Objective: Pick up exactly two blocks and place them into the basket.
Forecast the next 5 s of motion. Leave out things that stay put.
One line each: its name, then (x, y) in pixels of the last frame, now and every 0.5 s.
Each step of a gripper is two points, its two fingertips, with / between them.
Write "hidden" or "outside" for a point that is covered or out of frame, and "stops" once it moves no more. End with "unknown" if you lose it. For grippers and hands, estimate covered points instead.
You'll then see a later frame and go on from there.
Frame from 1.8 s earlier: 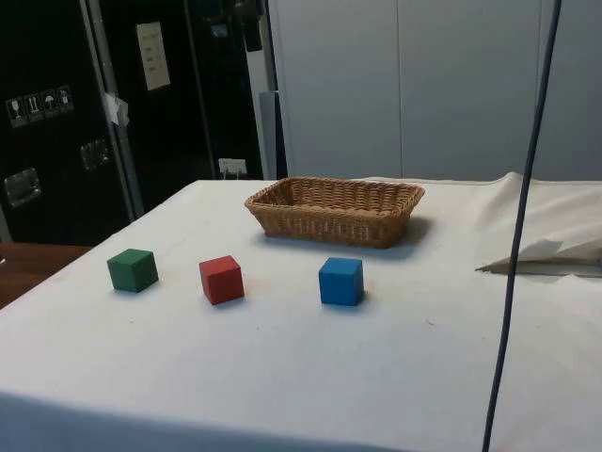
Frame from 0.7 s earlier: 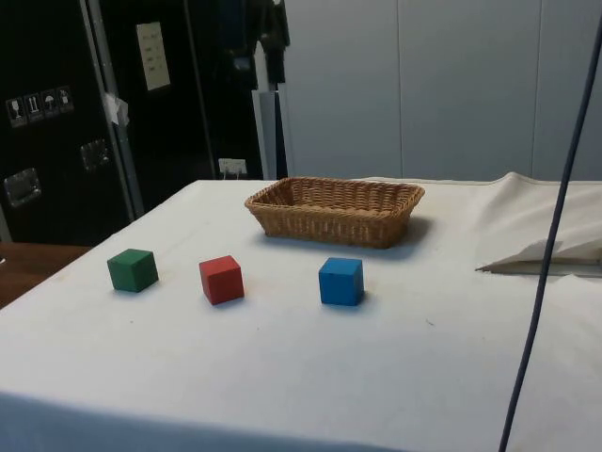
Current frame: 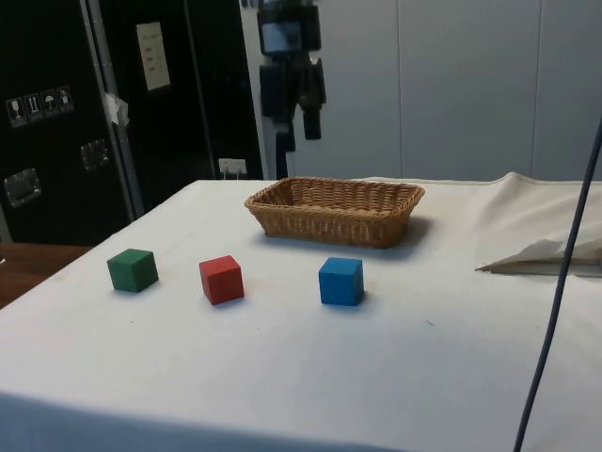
blue block: (341, 282) (341, 282) (341, 282) (341, 282) (341, 282) (340, 278) (338, 268) (335, 259) (333, 233) (334, 204) (339, 189)
robot gripper: (286, 150)/(313, 137) (307, 190)/(330, 173) (319, 229)/(340, 208) (321, 257)/(341, 233) (326, 272)/(345, 246) (328, 280)/(346, 253) (328, 275)/(344, 249) (327, 270)/(342, 245) (327, 244)/(340, 223) (329, 213)/(341, 195) (334, 196)/(346, 180)

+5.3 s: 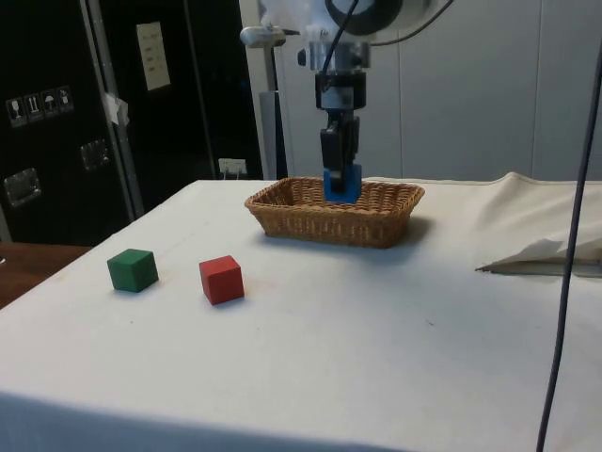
blue block: (342, 184) (354, 180) (362, 200) (361, 212) stops
robot gripper: (338, 190)/(349, 175) (349, 187)/(359, 172) (357, 208)/(367, 191) (354, 213)/(367, 191) (352, 198)/(364, 180) (342, 183)/(356, 168) (328, 169)/(343, 156) (307, 170)/(324, 156) (282, 181)/(301, 165) (256, 195)/(277, 179) (226, 225)/(249, 202)

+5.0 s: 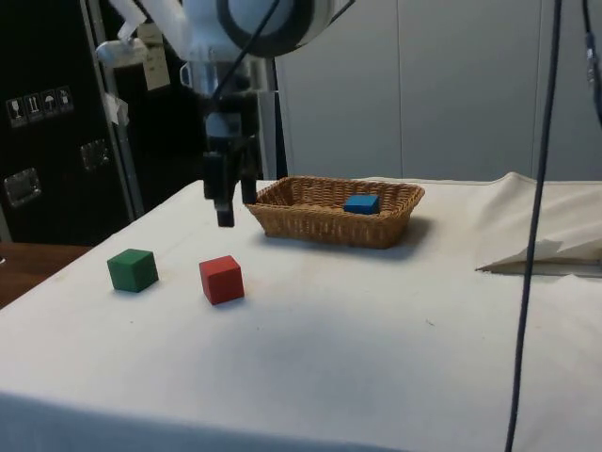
red block: (221, 280) (221, 280) (221, 280) (220, 282) (218, 284) (217, 272) (220, 238) (226, 206) (237, 183) (252, 174) (270, 178)
robot gripper: (226, 225)/(249, 202) (207, 258)/(231, 231) (204, 283)/(230, 254) (205, 288)/(228, 260) (205, 293)/(226, 265) (204, 281)/(225, 254) (207, 245)/(228, 223) (214, 212)/(234, 192) (225, 189)/(244, 172) (240, 179)/(258, 163) (258, 183)/(276, 166)

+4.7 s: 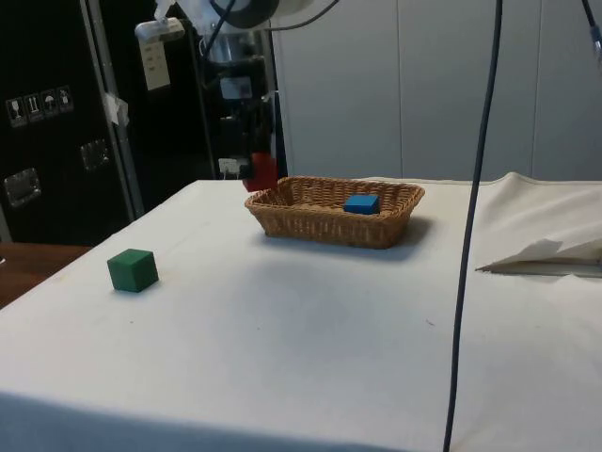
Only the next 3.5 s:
red block: (259, 172) (278, 181) (297, 190) (316, 199) (317, 204) stops
robot gripper: (246, 177)/(264, 161) (267, 186)/(283, 170) (287, 196)/(303, 179) (307, 205)/(322, 187) (305, 206)/(322, 186) (301, 198)/(321, 178) (289, 183)/(310, 165) (277, 180)/(299, 162)

